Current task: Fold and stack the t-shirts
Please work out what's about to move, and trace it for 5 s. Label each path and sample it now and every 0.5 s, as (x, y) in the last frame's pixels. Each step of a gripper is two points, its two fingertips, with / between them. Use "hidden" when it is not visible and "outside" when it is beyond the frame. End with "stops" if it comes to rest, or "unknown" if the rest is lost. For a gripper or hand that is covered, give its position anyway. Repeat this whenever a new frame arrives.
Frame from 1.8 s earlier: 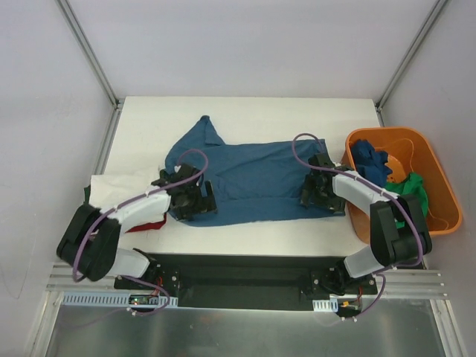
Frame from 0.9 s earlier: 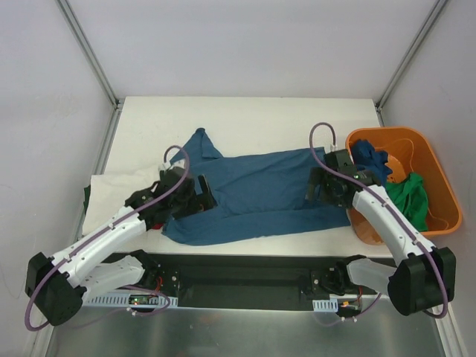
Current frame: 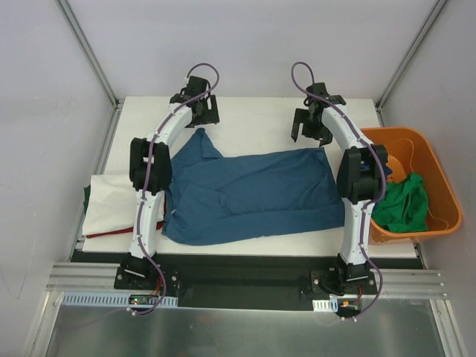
blue t-shirt: (248, 193) (248, 193) (247, 193) (249, 194) (253, 199) (256, 203) (255, 206) stops
robot's left gripper: (196, 126)/(215, 122) (204, 131)/(204, 131) (199, 121)/(199, 121) (194, 139)/(194, 139) (190, 161)/(190, 161) (191, 190)/(191, 190) (194, 205)/(194, 205) (184, 224)/(201, 214) (186, 212)/(209, 201) (188, 219)/(212, 209) (183, 222)/(206, 211)
robot's right gripper: (297, 141)/(320, 144) (299, 142)/(321, 145) (305, 150)/(320, 153) (308, 149)/(308, 149) (310, 147)/(310, 147) (315, 158)/(315, 158) (318, 165)/(318, 165) (313, 180)/(325, 181) (289, 171)/(313, 171) (294, 197)/(318, 198) (297, 191)/(321, 193)

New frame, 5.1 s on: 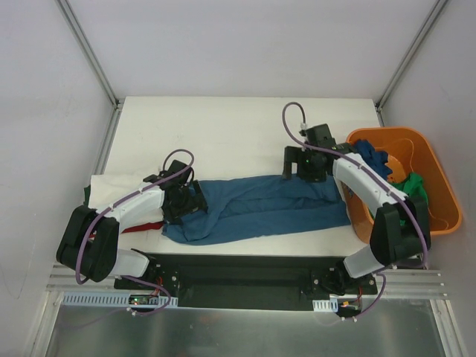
blue t-shirt: (253, 209) (253, 211) (253, 215) (253, 215) (258, 207) (263, 195) (260, 186) (259, 179) stops
robot's left gripper: (183, 222)/(206, 211) (182, 222)/(205, 212) (180, 224)/(203, 214) (183, 224)/(207, 215) (197, 207)/(220, 199) (230, 147)/(248, 137) (250, 128)/(261, 113) (249, 118)/(259, 104) (244, 102)/(259, 91) (223, 137)/(240, 129) (197, 199)/(214, 192)
robot's right gripper: (282, 179)/(305, 181) (242, 187)/(260, 188) (254, 195)/(273, 194) (278, 197)/(299, 198) (291, 197)/(312, 202) (286, 211)/(308, 215) (251, 242)/(271, 237) (252, 217)/(272, 214) (247, 226)/(266, 223) (261, 220)/(280, 218) (231, 223)/(242, 221)

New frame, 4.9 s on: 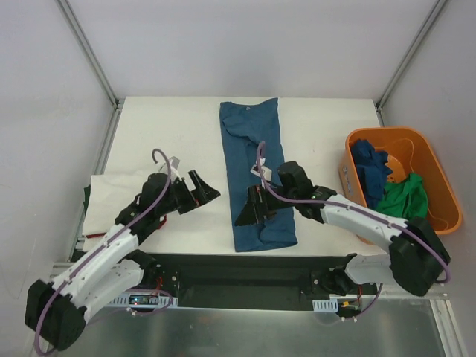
blue t-shirt: (259, 177) (253, 177) (248, 179) (246, 181) (246, 181) (246, 181) (246, 181) (247, 180) (250, 176) (252, 162) (252, 157)
robot's left gripper: (201, 200)/(218, 192) (196, 210)/(214, 202) (194, 211)/(213, 203) (191, 208)/(210, 201) (193, 230)/(213, 223) (203, 246)/(216, 240) (211, 249)/(214, 247) (214, 250)/(214, 250) (222, 232)/(222, 232) (225, 177)/(226, 177) (225, 150)/(226, 150)
robot's right gripper: (235, 224)/(246, 220) (230, 227)/(241, 231) (212, 227)/(218, 234) (209, 216)/(219, 213) (254, 238)/(272, 233) (264, 248)/(277, 250) (266, 252)/(267, 252) (269, 255)/(269, 255) (274, 241)/(274, 241) (281, 184)/(281, 184) (279, 154)/(279, 154)

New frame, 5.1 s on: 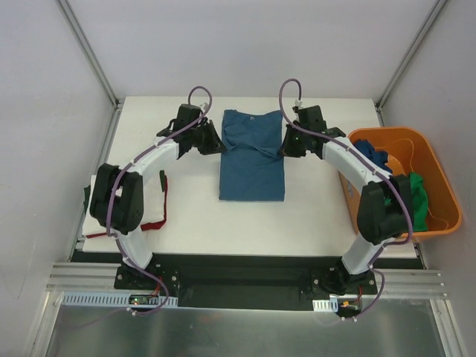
blue t-shirt: (252, 156) (252, 156) (252, 156) (252, 158) (249, 173) (237, 194) (237, 194) (237, 195) (238, 196) (240, 201) (245, 208)
robot's left gripper: (227, 149)/(227, 149) (229, 151)/(231, 150) (221, 150)/(242, 144) (232, 183)/(252, 176) (223, 207)/(243, 200) (205, 219)/(225, 214) (191, 241)/(211, 234) (200, 239)/(205, 236) (205, 238)/(205, 238) (208, 237)/(208, 237) (205, 214)/(205, 214)
robot's right gripper: (279, 153)/(279, 153) (275, 152)/(281, 154) (268, 159)/(288, 164) (256, 176)/(273, 183) (251, 208)/(268, 213) (252, 225)/(273, 222) (262, 241)/(283, 240) (260, 239)/(274, 242) (259, 246)/(265, 247) (261, 252)/(261, 252) (264, 247)/(264, 247)

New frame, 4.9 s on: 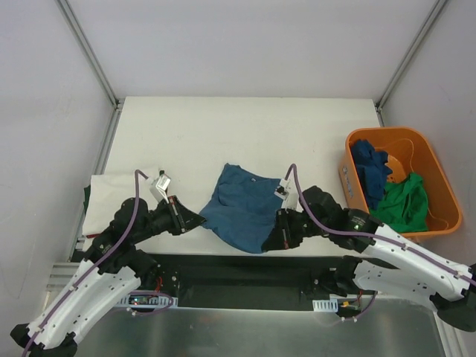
blue t-shirt: (245, 209) (247, 202) (247, 198) (247, 194) (249, 193) (249, 192) (249, 191) (252, 189) (251, 190) (249, 192) (250, 197)
robot's left gripper: (205, 218)/(206, 218) (207, 196)/(207, 196) (217, 173)/(217, 173) (230, 163)/(230, 163) (227, 162)/(246, 157) (224, 164)/(245, 160) (215, 174)/(236, 171) (218, 175)/(239, 171) (240, 163)/(260, 158) (245, 167)/(264, 161) (241, 173)/(261, 168)
robot's right gripper: (263, 248)/(263, 248) (271, 229)/(271, 229) (276, 206)/(276, 206) (280, 194)/(280, 194) (275, 179)/(292, 190) (271, 184)/(288, 190) (254, 175)/(272, 181) (259, 171)/(277, 177) (251, 206)/(264, 206) (248, 213)/(262, 215) (252, 218)/(267, 220)

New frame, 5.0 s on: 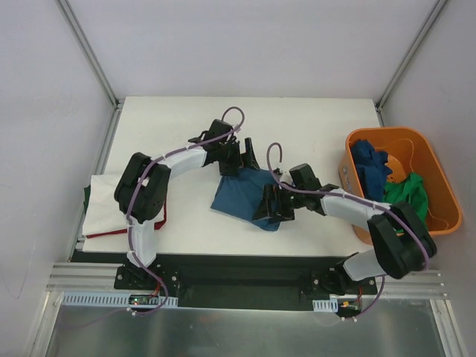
blue t-shirt: (250, 198) (250, 198) (253, 196) (256, 196) (256, 196) (258, 197) (255, 200) (222, 204) (174, 201) (148, 181) (137, 186)
robot's left gripper: (241, 174)/(260, 168) (237, 181)/(258, 180) (227, 208)/(249, 206) (230, 216)/(251, 214) (213, 196)/(236, 195) (220, 191)/(242, 189) (244, 195)/(245, 195) (206, 194)/(206, 194) (157, 188)/(158, 188) (138, 169)/(140, 169) (123, 174)/(124, 174)
robot's right gripper: (253, 218)/(268, 220) (262, 189)/(280, 192) (265, 176)/(284, 183) (268, 173)/(287, 179) (303, 183)/(324, 184) (310, 205)/(331, 208) (318, 205)/(342, 210) stops

